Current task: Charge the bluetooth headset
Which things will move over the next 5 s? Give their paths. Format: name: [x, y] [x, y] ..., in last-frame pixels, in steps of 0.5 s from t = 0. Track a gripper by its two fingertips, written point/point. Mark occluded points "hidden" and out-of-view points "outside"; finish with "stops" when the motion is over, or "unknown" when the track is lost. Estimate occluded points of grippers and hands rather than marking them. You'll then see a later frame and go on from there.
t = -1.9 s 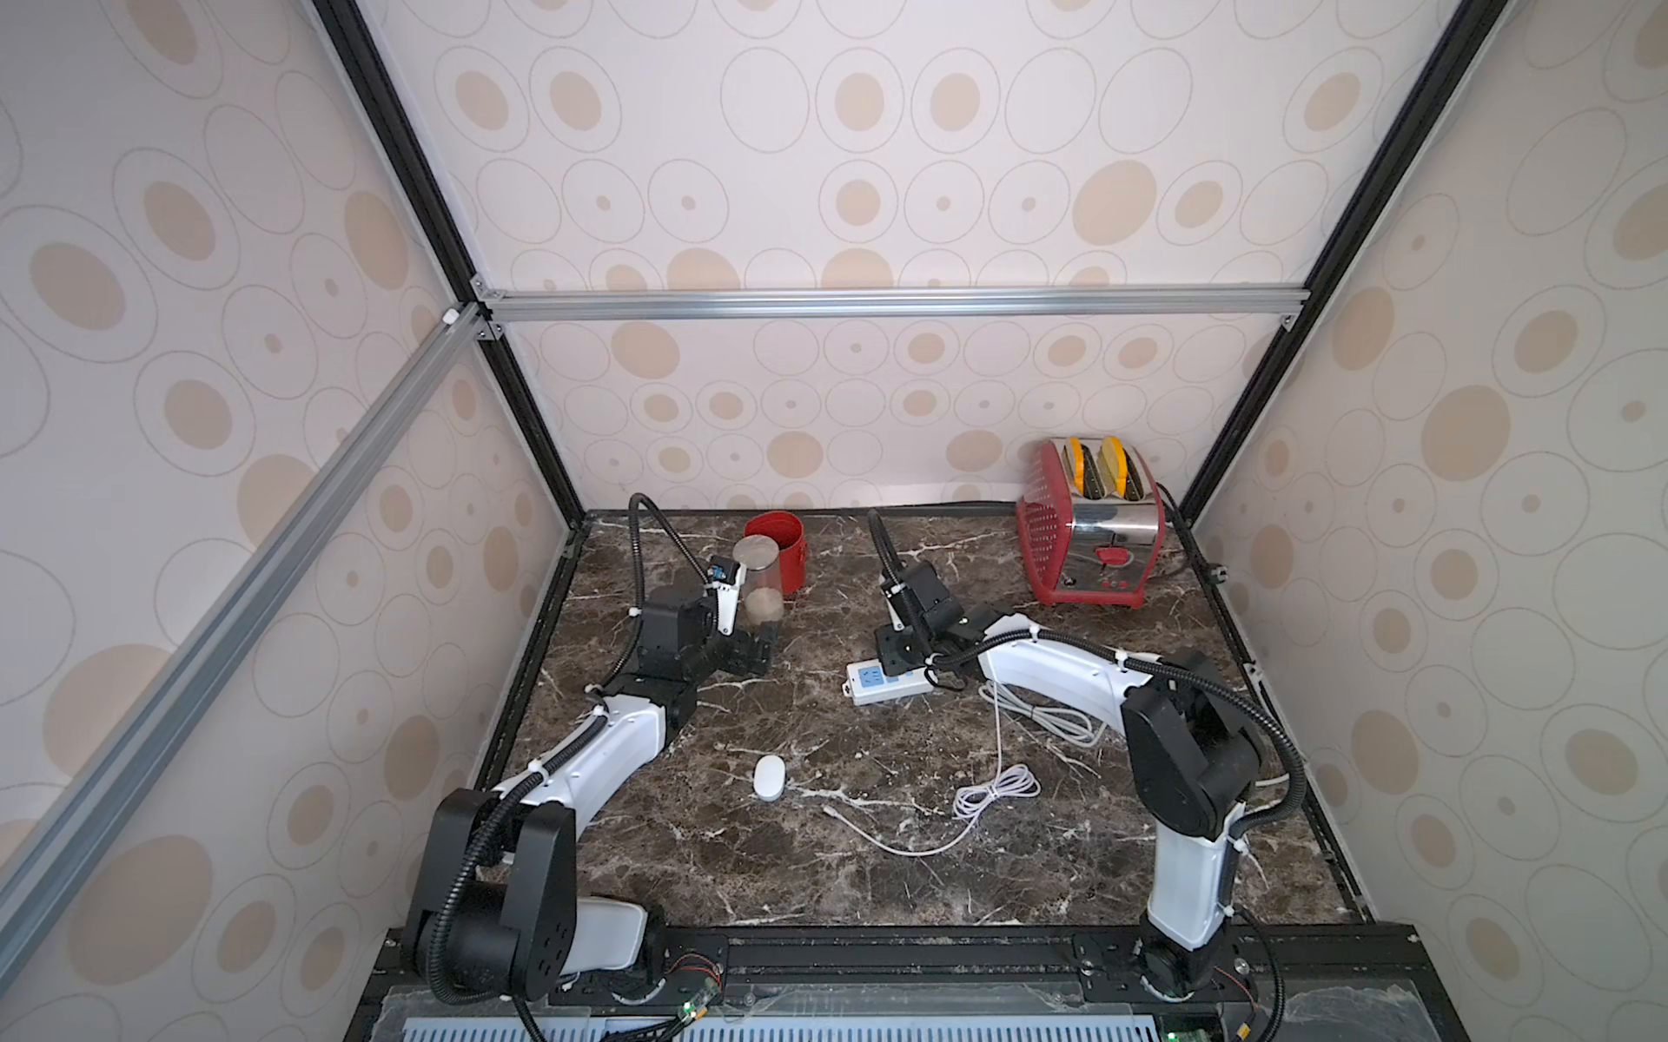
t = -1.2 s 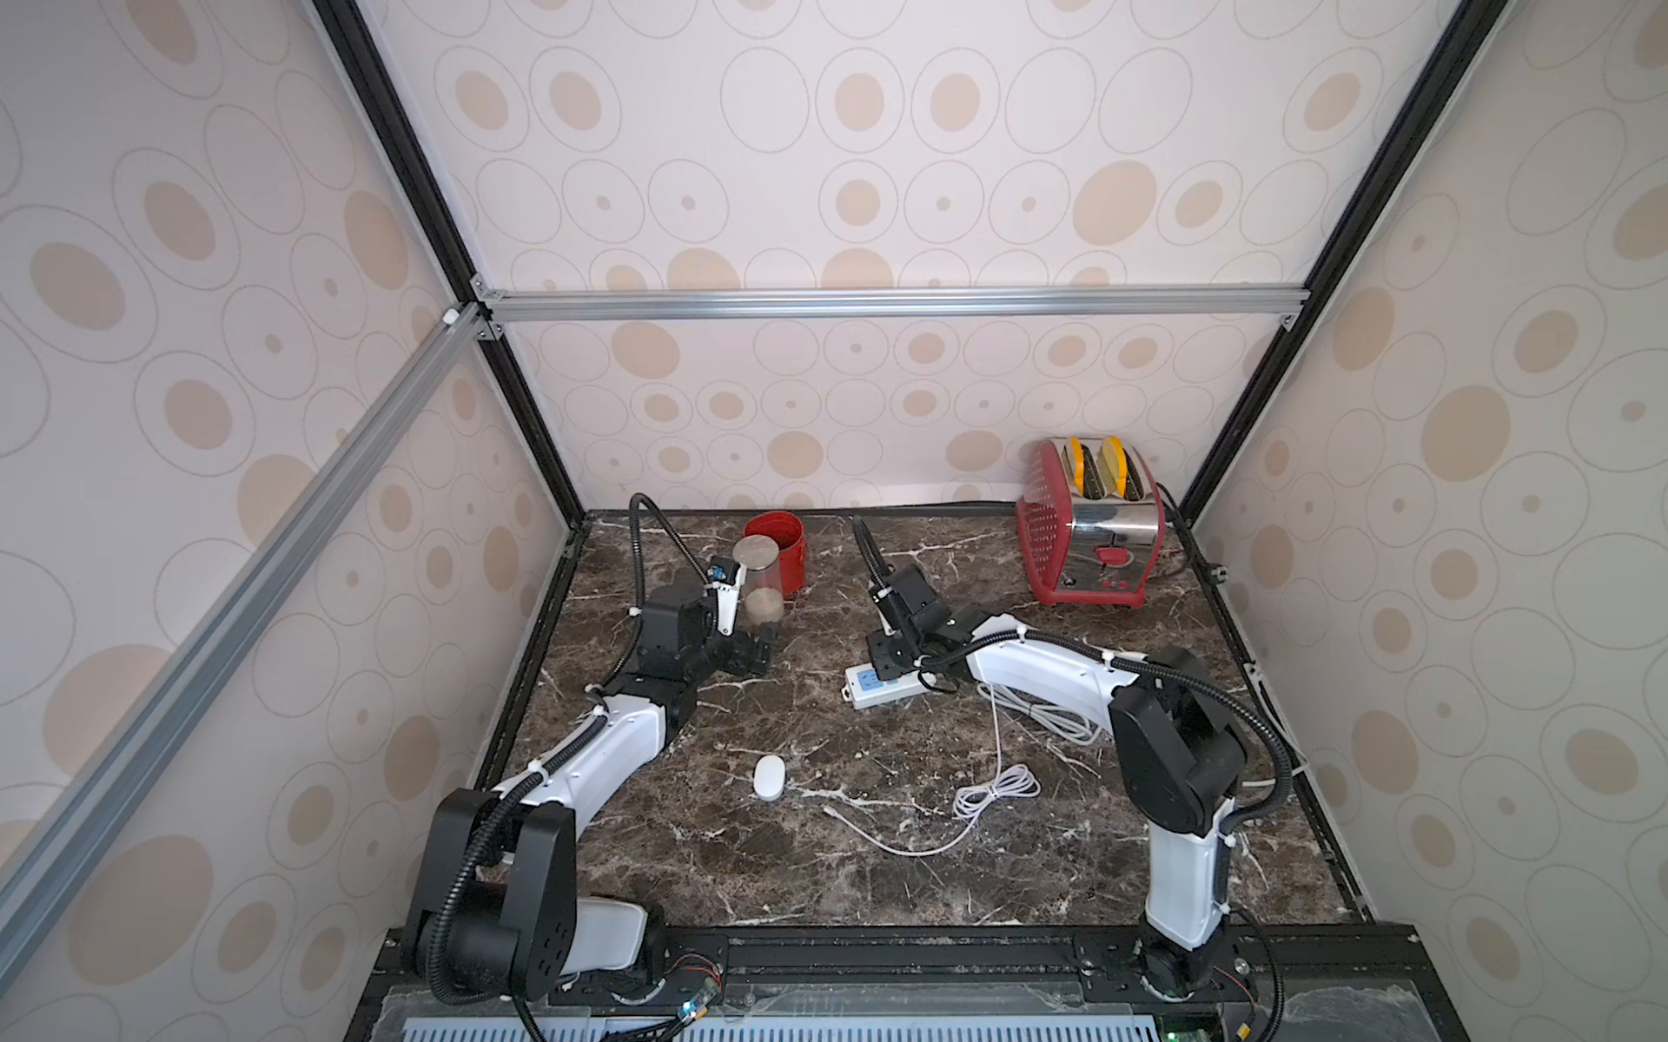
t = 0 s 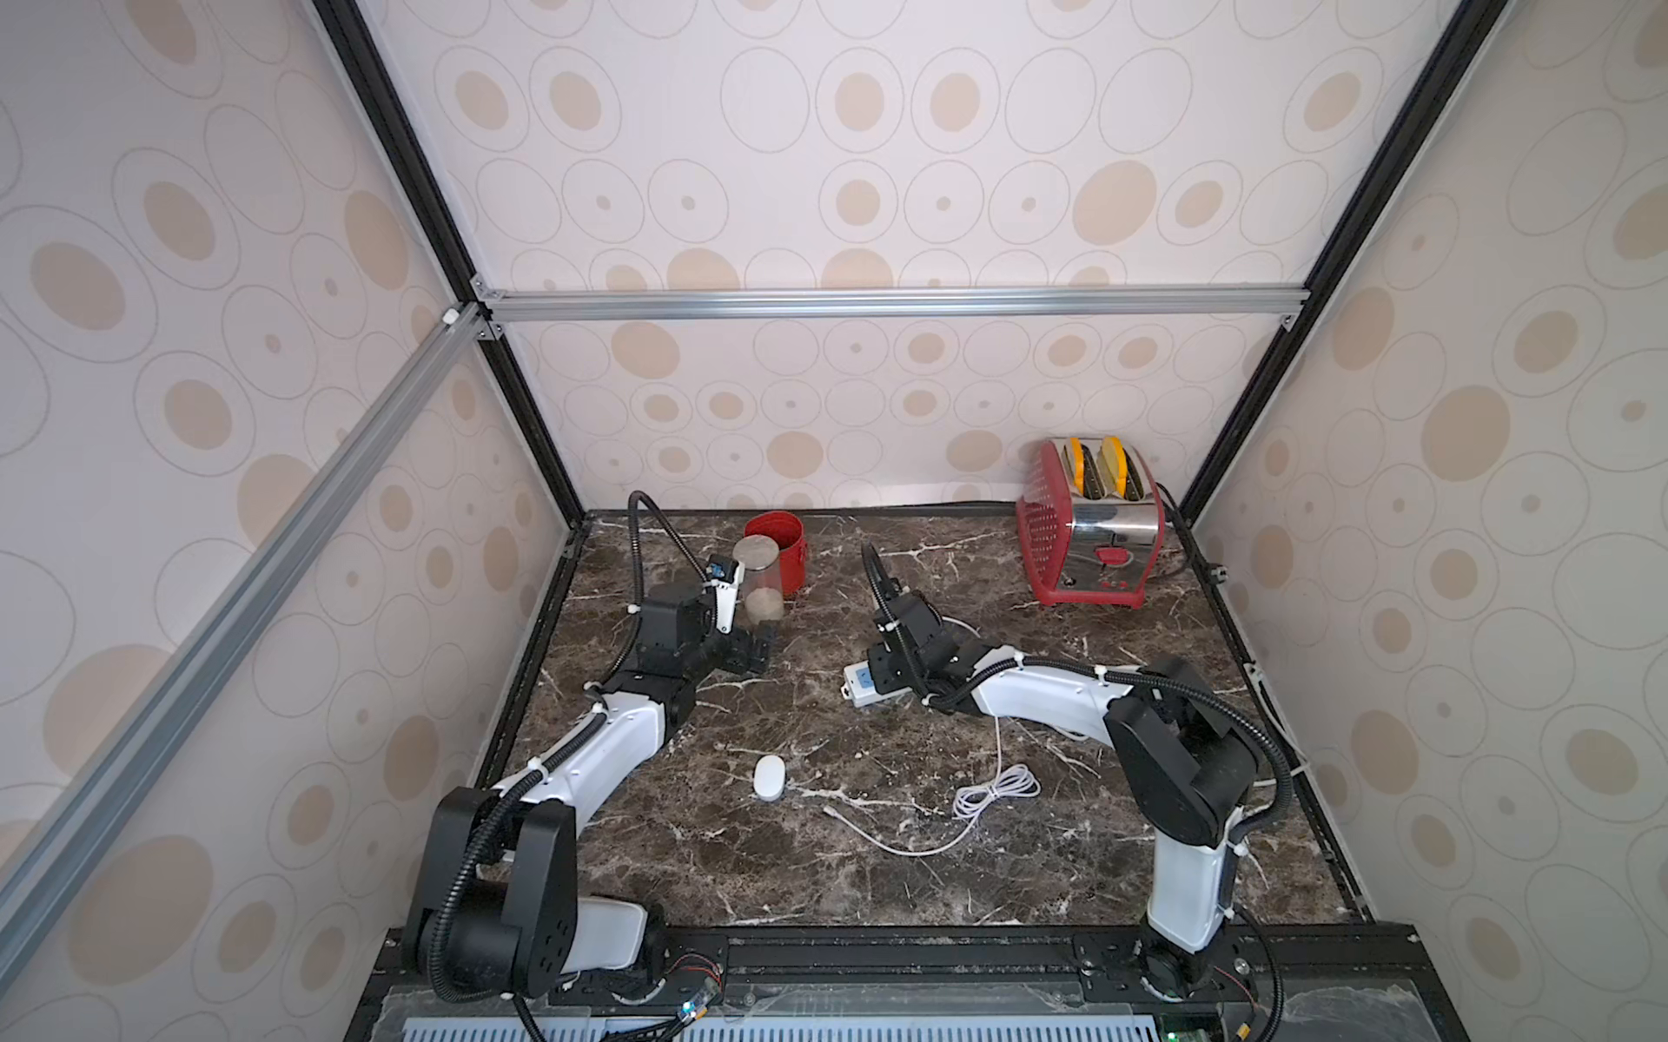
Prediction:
white charging cable: [959, 787] [959, 787] [959, 787] [958, 778] [957, 767] [956, 761] [956, 761] [956, 761] [960, 755] [972, 733] [971, 727]
left gripper: [764, 667]/[769, 646] [762, 667]/[765, 646] [761, 659]/[766, 638] [758, 652]/[765, 625] [755, 647]/[764, 612] [745, 644]/[752, 605] [725, 647]/[724, 606] [710, 650]/[701, 608] [730, 658]/[728, 631] [783, 675]/[785, 648] [829, 691]/[837, 668]
right gripper: [884, 690]/[894, 675] [887, 680]/[899, 666] [900, 688]/[907, 669] [903, 731]/[911, 720] [901, 779]/[913, 780] [888, 811]/[904, 821] [859, 819]/[878, 834] [837, 826]/[858, 844] [855, 822]/[873, 837] [919, 781]/[934, 792] [912, 754]/[926, 764]

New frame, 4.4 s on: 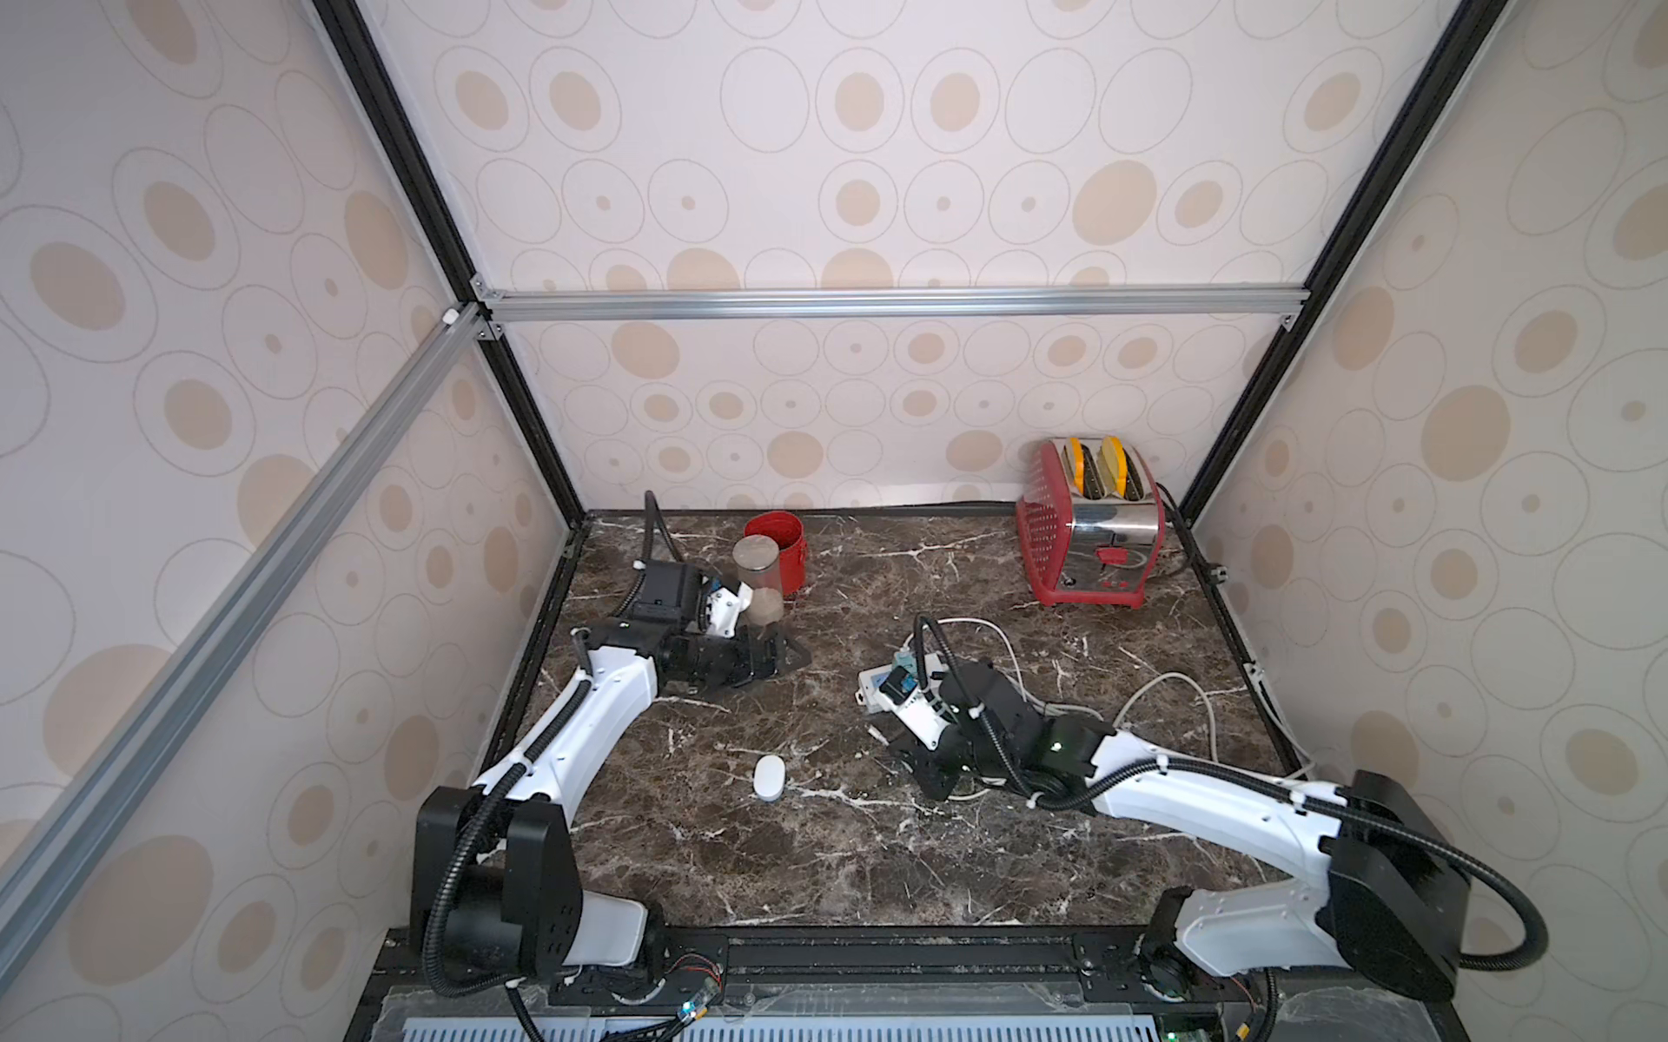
left gripper: [774, 672]/[774, 643] [820, 688]/[826, 664] [865, 703]/[878, 685] [866, 701]/[880, 685] [867, 698]/[882, 685] [869, 693]/[884, 683] stops
right gripper: [920, 787]/[936, 797] [913, 759]/[928, 770] [907, 732]/[920, 742] [912, 723]/[924, 732] [916, 713]/[927, 722] [916, 701]/[926, 706] [894, 675]/[902, 667] stops

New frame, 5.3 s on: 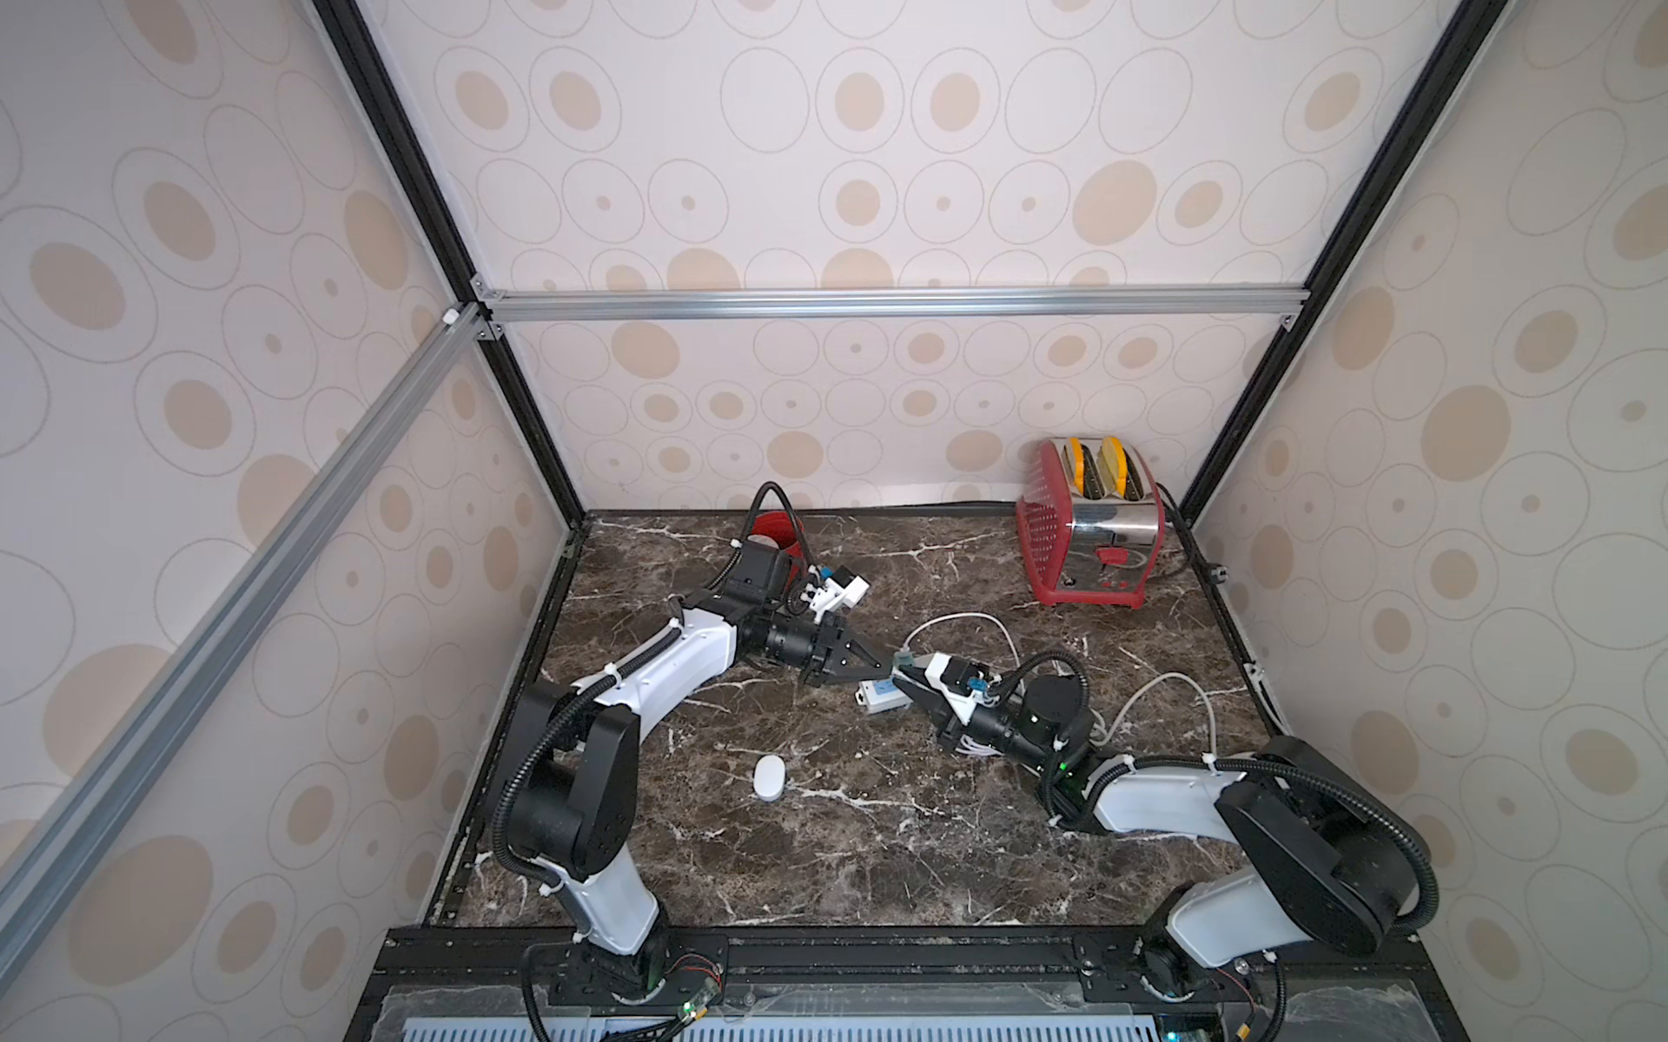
white charging cable: [975, 703] [975, 703] [975, 703] [975, 703] [975, 703] [975, 703] [978, 705] [983, 709] [998, 727] stops
left gripper: [873, 680]/[889, 672] [873, 680]/[889, 672] [873, 680]/[888, 672] [872, 680]/[886, 672] [866, 680]/[882, 671] [855, 680]/[876, 667] [836, 682]/[856, 665] [805, 685]/[824, 662] [751, 774]/[790, 768] [748, 776]/[790, 771] [753, 758]/[795, 753]
right gripper: [891, 675]/[899, 667] [891, 675]/[899, 667] [891, 675]/[899, 667] [889, 675]/[897, 667] [888, 675]/[896, 667] [883, 675]/[891, 667] [889, 692]/[897, 684] [902, 722]/[910, 714] [881, 792]/[884, 784] [876, 781]/[878, 774] [876, 776]/[878, 768]

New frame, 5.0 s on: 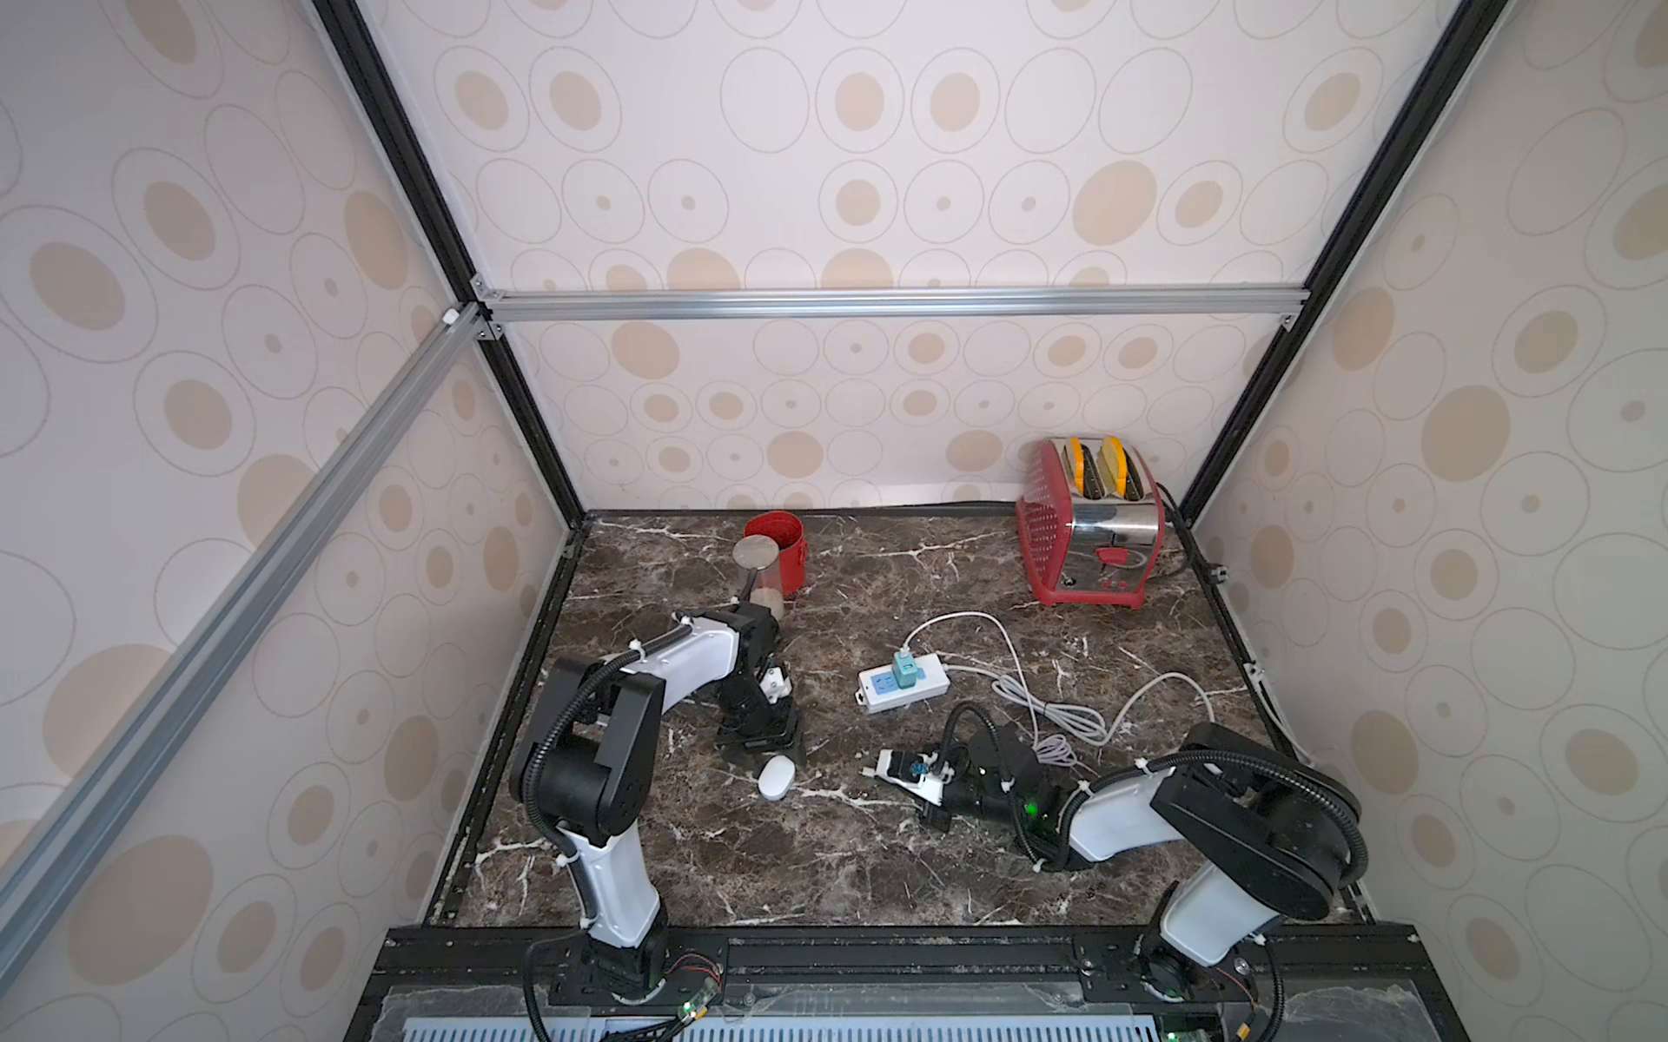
white oval earbud case: [777, 776] [783, 776] [790, 776] [797, 776] [805, 773] [813, 770] stops
left gripper: [753, 758]/[795, 753] [761, 765]/[801, 759] [768, 771]/[806, 766] [776, 777]/[811, 770] [783, 780]/[814, 768] [789, 781]/[817, 765] [795, 781]/[821, 763] stops
right gripper: [876, 776]/[878, 768] [862, 784]/[864, 775] [848, 791]/[850, 781] [838, 795]/[841, 785] [845, 785]/[848, 776] [850, 777]/[853, 770] stops

